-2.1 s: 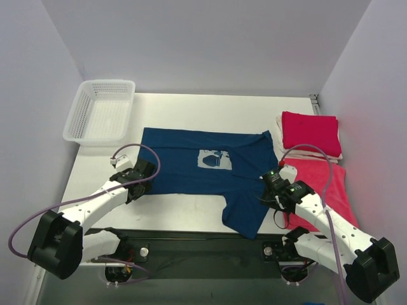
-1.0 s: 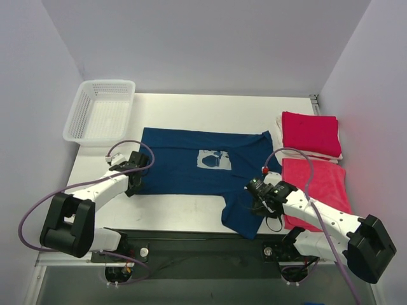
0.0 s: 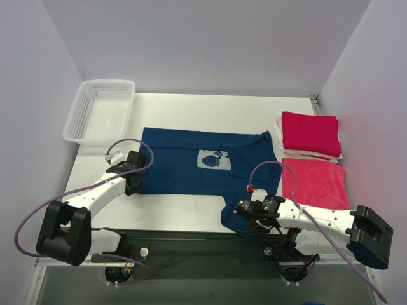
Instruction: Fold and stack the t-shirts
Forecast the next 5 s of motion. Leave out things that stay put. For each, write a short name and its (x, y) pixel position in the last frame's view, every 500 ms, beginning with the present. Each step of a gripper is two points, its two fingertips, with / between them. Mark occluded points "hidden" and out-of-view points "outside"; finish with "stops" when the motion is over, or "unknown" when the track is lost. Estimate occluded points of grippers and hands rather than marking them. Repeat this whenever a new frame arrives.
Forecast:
dark blue t-shirt: (212, 170) (213, 171) (212, 172) (209, 168) (208, 164) (207, 161) (204, 160) stops
robot's left gripper: (133, 189)/(133, 189) (131, 187)/(131, 187) (129, 189)/(129, 189) (129, 184)/(129, 184) (133, 163)/(133, 163) (134, 154)/(134, 154) (133, 151)/(133, 151) (131, 143)/(143, 133) (145, 139)/(159, 132) (144, 147)/(158, 140) (142, 150)/(156, 142)
robot's right gripper: (250, 235)/(251, 235) (258, 231)/(258, 231) (271, 222)/(271, 222) (269, 194)/(269, 194) (276, 167)/(276, 167) (271, 158)/(271, 158) (265, 151)/(265, 151) (265, 140)/(266, 140) (259, 145)/(264, 146) (248, 160)/(252, 162) (246, 165)/(251, 166)

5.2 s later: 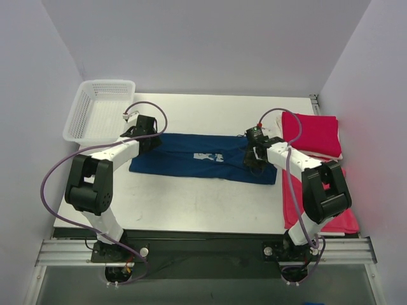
robot's right gripper: (246, 166)/(251, 167) (246, 162)/(246, 162) (230, 137)/(230, 137) (222, 139)/(227, 139) (223, 135)/(228, 135) (230, 141)/(233, 141) (230, 138)/(230, 138) (221, 131)/(225, 131) (232, 133)/(241, 133) (248, 132)/(253, 133) (250, 134)/(254, 134)

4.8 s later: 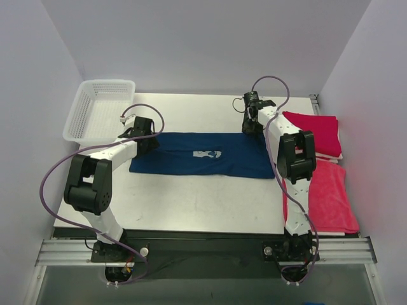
robot's left gripper: (139, 154)/(153, 146) (140, 154)/(153, 146) (140, 154)/(153, 146) (139, 155)/(153, 148) (140, 167)/(154, 159) (139, 174)/(153, 166) (141, 179)/(155, 171) (146, 186)/(160, 178) (125, 160)/(138, 148) (115, 147)/(128, 135) (115, 143)/(128, 132)
robot's right gripper: (247, 134)/(252, 134) (254, 133)/(254, 133) (256, 128)/(256, 128) (257, 130)/(263, 131) (243, 156)/(249, 156) (247, 158)/(253, 159) (248, 149)/(254, 150) (248, 132)/(255, 132) (208, 143)/(215, 140) (165, 177)/(171, 173) (156, 177)/(163, 171)

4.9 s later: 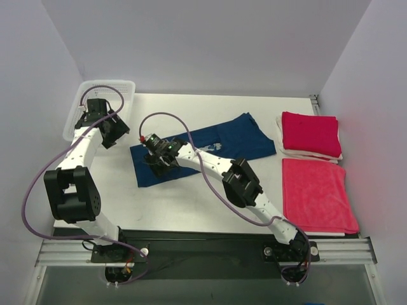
dark blue t-shirt: (204, 151) (204, 164) (204, 179) (203, 184) (202, 184) (193, 174) (188, 162) (184, 151) stops
robot's left gripper: (115, 143)/(127, 132) (123, 139)/(136, 129) (168, 123)/(181, 119) (222, 130)/(235, 131) (229, 138)/(242, 139) (202, 124)/(216, 121) (180, 107)/(192, 100) (171, 97)/(185, 90) (146, 165)/(164, 156) (147, 188)/(160, 182) (145, 206)/(158, 199)
robot's right gripper: (156, 175)/(163, 170) (170, 191)/(175, 187) (191, 222)/(195, 217) (227, 187)/(237, 184) (249, 182)/(260, 182) (249, 184)/(259, 184) (228, 185)/(237, 183) (208, 184)/(216, 182) (209, 193)/(217, 191) (205, 195)/(211, 194) (202, 201)/(208, 199)

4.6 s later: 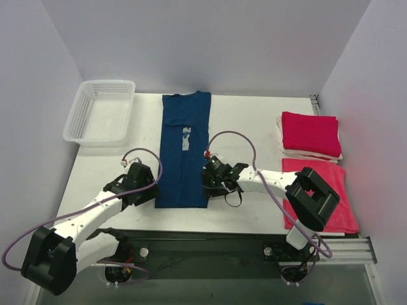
dark blue t-shirt: (184, 151) (184, 151) (184, 151) (184, 151) (184, 151) (185, 153) (187, 157) (187, 158) (187, 148) (187, 141) (188, 137)
robot's left gripper: (146, 198)/(160, 192) (146, 205)/(159, 199) (152, 200)/(158, 197) (152, 201)/(162, 196) (158, 205)/(159, 205) (160, 207)/(160, 207) (162, 213)/(162, 213) (160, 210)/(160, 210) (163, 186)/(163, 186) (165, 154)/(165, 154) (166, 148)/(166, 148)
robot's right gripper: (205, 197)/(211, 195) (203, 203)/(208, 202) (206, 204)/(206, 204) (207, 203)/(207, 203) (207, 203)/(207, 203) (211, 205)/(211, 205) (214, 209)/(214, 209) (217, 208)/(217, 208) (216, 182)/(216, 182) (217, 153)/(217, 153) (212, 141)/(212, 141)

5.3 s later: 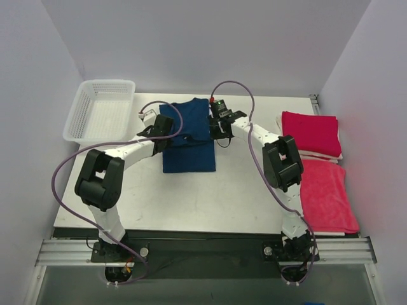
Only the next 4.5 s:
dark blue t-shirt: (188, 136) (188, 135) (188, 135) (187, 135) (187, 132) (188, 127) stops
robot's left gripper: (165, 143)/(165, 143) (158, 130)/(168, 124) (169, 145)/(179, 140) (171, 155)/(182, 151) (167, 141)/(177, 136) (169, 119)/(179, 114) (166, 115)/(176, 110) (159, 134)/(170, 130) (156, 151)/(165, 145) (156, 152)/(162, 147)
robot's right gripper: (212, 138)/(212, 138) (213, 123)/(219, 123) (202, 141)/(208, 139) (201, 148)/(206, 147) (203, 131)/(209, 130) (210, 123)/(217, 122) (212, 134)/(217, 134) (204, 151)/(212, 149) (204, 162)/(212, 160) (199, 159)/(206, 158)

